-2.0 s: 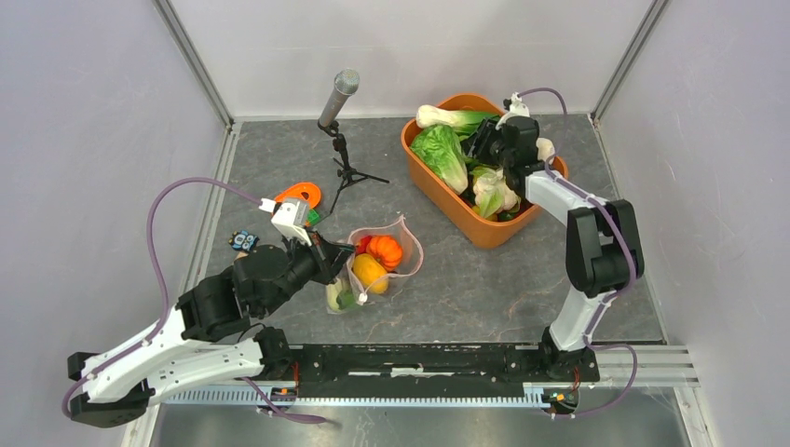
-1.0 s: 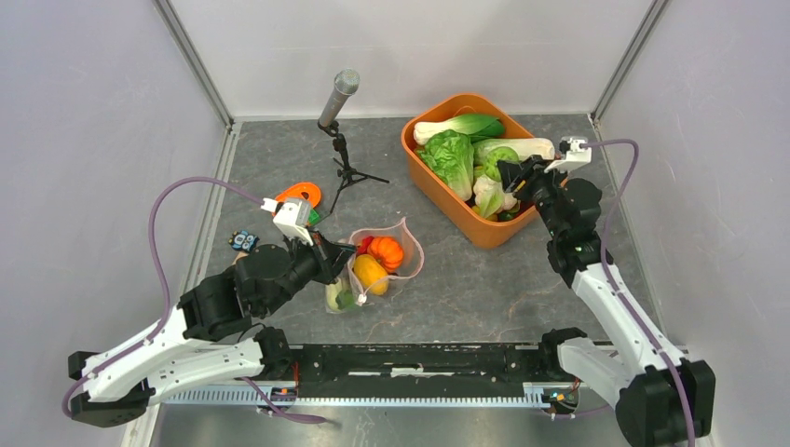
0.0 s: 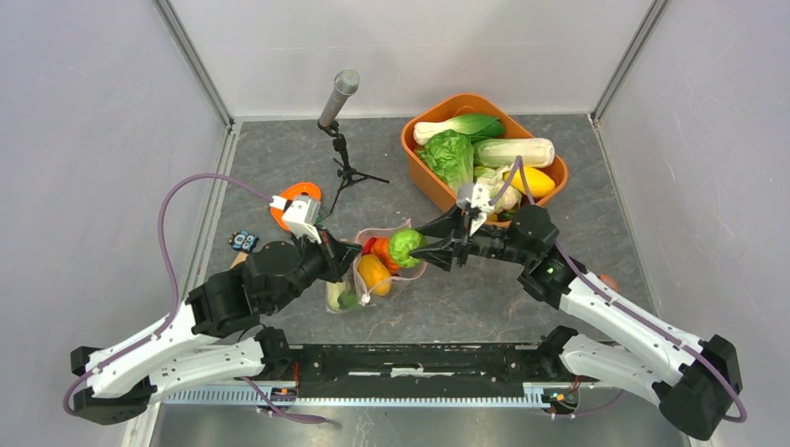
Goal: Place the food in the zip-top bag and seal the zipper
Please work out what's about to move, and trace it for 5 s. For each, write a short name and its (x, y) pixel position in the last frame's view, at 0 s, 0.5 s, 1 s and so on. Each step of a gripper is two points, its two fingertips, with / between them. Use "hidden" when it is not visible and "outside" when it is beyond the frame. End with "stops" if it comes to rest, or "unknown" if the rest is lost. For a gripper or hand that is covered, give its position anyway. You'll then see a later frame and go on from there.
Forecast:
small round green cabbage: (407, 247) (391, 249) (392, 256) (397, 266) (399, 269) (399, 269) (399, 269) stops
yellow mango: (531, 182) (530, 182) (530, 182) (530, 182) (530, 182) hidden hidden hidden hidden (499, 170) (460, 202)
robot's right gripper: (410, 250)/(414, 231) (382, 253)/(390, 233) (376, 244)/(391, 217) (399, 235)/(419, 204) (460, 188)/(493, 174) (502, 185)/(540, 176) (509, 183)/(545, 172) (514, 181)/(542, 165) (514, 178)/(535, 168) (495, 178)/(514, 168) (470, 190)/(482, 175)

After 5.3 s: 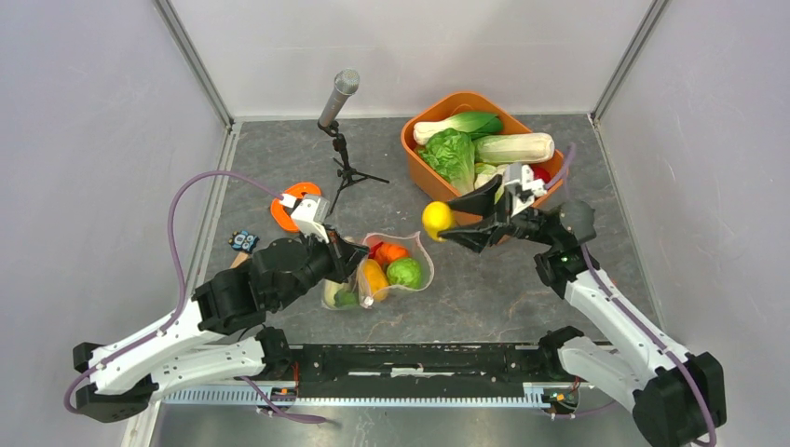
clear zip-top bag with toy produce: (378, 270) (376, 270) (375, 270) (374, 270) (374, 270) (374, 269) (375, 269) (397, 276) (416, 294) (416, 315) (412, 305)
small round green cabbage: (405, 274) (403, 275) (401, 276) (400, 277) (400, 276) (400, 275) (400, 275) (417, 275) (438, 281) (445, 289) (440, 278)
yellow mango: (438, 220) (419, 230) (400, 240) (382, 252) (383, 252) (385, 252) (385, 252) (394, 269) (411, 298) (426, 317) (415, 302)
robot's left gripper: (368, 247)/(368, 247) (369, 248)/(369, 248) (365, 246)/(365, 246) (365, 245)/(365, 245) (363, 245)/(363, 245) (361, 245)/(361, 245) (361, 245)/(361, 245) (338, 235)/(367, 245) (349, 233)/(376, 257) (379, 255)/(398, 286) (383, 252)/(402, 284)
robot's right gripper: (440, 228)/(443, 204) (410, 271)/(405, 245) (389, 261)/(390, 236) (374, 266)/(379, 235) (389, 256)/(402, 220) (409, 250)/(427, 232) (419, 249)/(422, 247) (418, 231)/(418, 231) (413, 248)/(413, 248) (401, 253)/(401, 253) (403, 238)/(403, 238)

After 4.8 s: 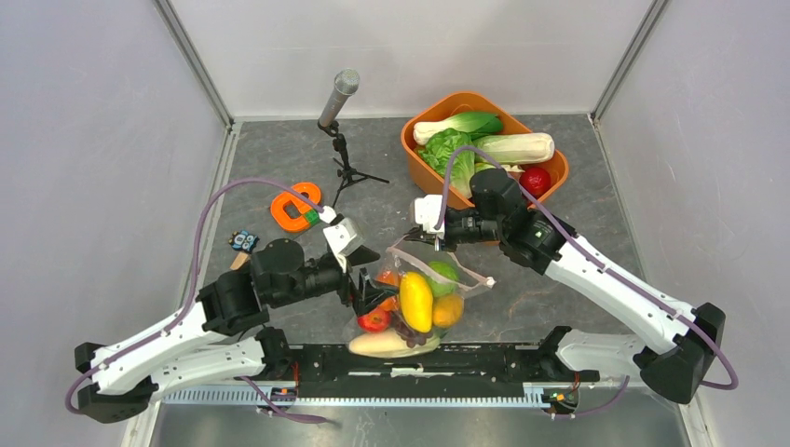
small round green cabbage: (441, 278) (439, 279) (438, 280) (431, 274) (424, 269) (422, 269) (415, 267) (416, 268) stops
robot's left gripper: (381, 257)/(399, 288) (388, 247)/(404, 279) (404, 260)/(407, 267) (395, 259)/(395, 259) (388, 261)/(388, 261) (387, 261)/(387, 261) (383, 266)/(383, 266) (392, 274)/(392, 274) stops
robot's right gripper: (404, 237)/(404, 237) (402, 241)/(402, 241) (401, 244)/(401, 243) (405, 243)/(406, 221) (473, 197)/(497, 183) (487, 230)/(504, 214) (477, 268)/(485, 239) (462, 275)/(467, 248) (451, 276)/(453, 253) (451, 273)/(450, 266) (452, 270)/(453, 266)

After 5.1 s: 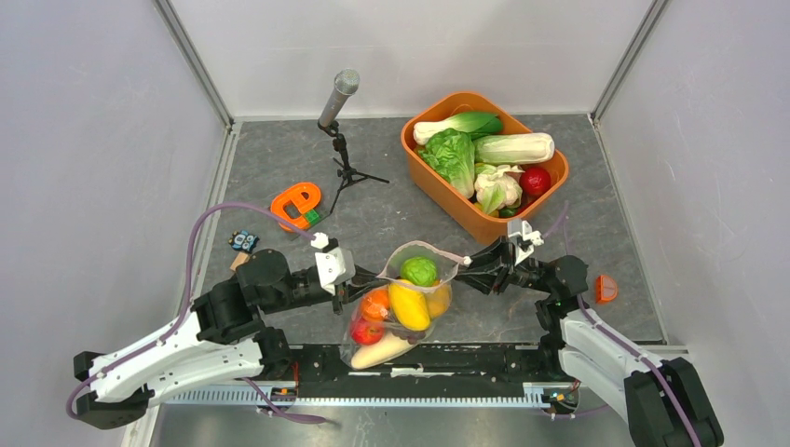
clear zip-top bag with toy produce: (397, 305) (397, 305) (399, 299) (405, 290) (410, 289) stops
yellow mango: (409, 305) (406, 305) (401, 301) (396, 289) stops
robot's left gripper: (389, 280)/(389, 280) (387, 280)/(387, 280) (379, 263)/(388, 289) (387, 224)/(402, 265) (448, 235)/(455, 274) (471, 242)/(472, 268) (474, 251)/(474, 262) (472, 240)/(473, 265) (471, 255)/(471, 257) (465, 252)/(465, 253) (455, 248)/(455, 249)
robot's right gripper: (451, 274)/(452, 264) (452, 271)/(452, 269) (454, 270)/(454, 270) (455, 255)/(455, 255) stops

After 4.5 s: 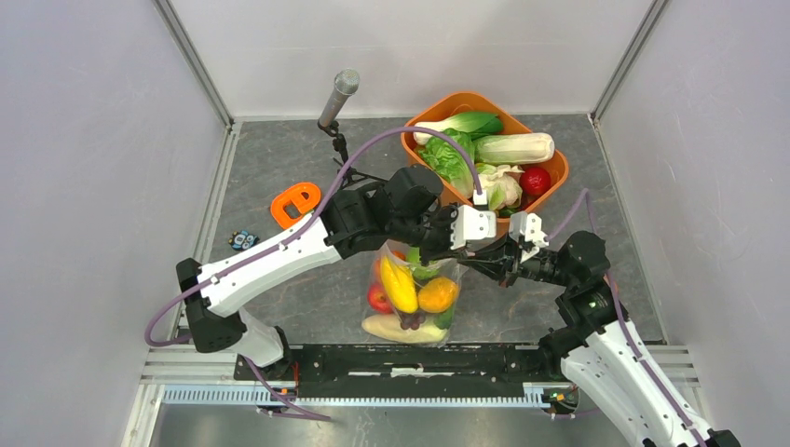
clear zip-top bag with toy produce: (411, 290) (412, 290) (411, 290) (412, 290) (414, 290) (419, 286) (428, 280) (433, 275) (431, 273) (427, 274) (418, 287)
small round green cabbage: (423, 263) (421, 264) (414, 268) (417, 269) (420, 269) (421, 264) (429, 256) (438, 250) (437, 246) (433, 248) (425, 264)
yellow mango: (397, 284) (397, 286) (393, 294) (396, 295) (400, 295) (407, 293) (418, 287) (428, 277) (422, 270) (413, 271) (402, 287)
robot's left gripper: (465, 251)/(465, 253) (454, 248)/(454, 249) (435, 250)/(435, 251) (441, 254)/(441, 256) (441, 251)/(441, 253) (409, 251)/(409, 252) (397, 254)/(398, 255) (385, 256)/(386, 257) (365, 236)/(381, 261) (328, 212)/(363, 238) (313, 205)/(349, 215)
robot's right gripper: (458, 258)/(458, 258) (460, 257)/(460, 257) (461, 257)/(461, 257) (454, 266)/(457, 242) (455, 252)/(455, 252) (461, 240)/(461, 240) (469, 228)/(469, 228) (478, 222)/(478, 222) (476, 223)/(476, 223) (462, 233)/(462, 233) (451, 255)/(451, 255)

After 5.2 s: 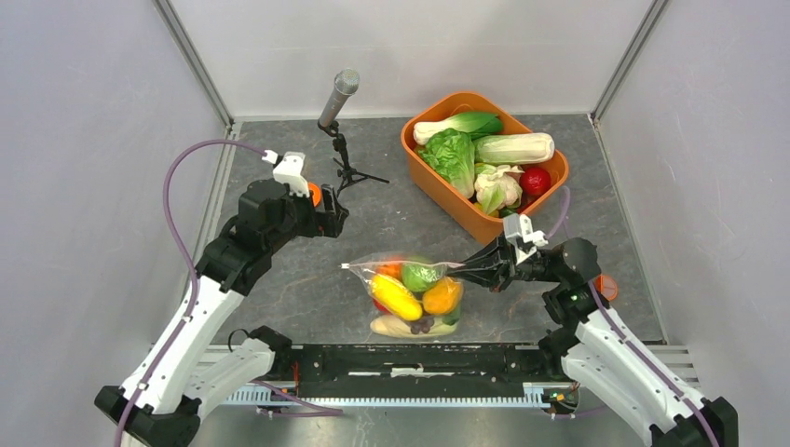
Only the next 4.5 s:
clear zip-top bag with toy produce: (412, 294) (394, 296) (384, 220) (388, 290) (388, 306) (388, 301) (393, 281) (397, 274) stops
small round green cabbage: (421, 274) (397, 275) (391, 212) (391, 318) (390, 342) (395, 339) (405, 315) (411, 305) stops
yellow mango: (396, 296) (371, 295) (362, 216) (369, 304) (369, 324) (369, 323) (377, 305) (384, 296) stops
robot's left gripper: (311, 206)/(345, 211) (290, 206)/(326, 207) (264, 208)/(303, 205) (274, 209)/(312, 206) (279, 212)/(316, 209) (282, 214)/(319, 212) (283, 216)/(319, 214) (287, 217)/(322, 214) (288, 217)/(323, 212) (275, 218)/(310, 208)
robot's right gripper: (445, 270)/(445, 270) (412, 265)/(412, 265) (397, 230)/(397, 230) (414, 319)/(410, 287) (395, 335)/(391, 313) (383, 341)/(382, 321) (388, 305)/(394, 284) (396, 292)/(409, 256) (450, 207)/(488, 186) (528, 178)/(569, 178)

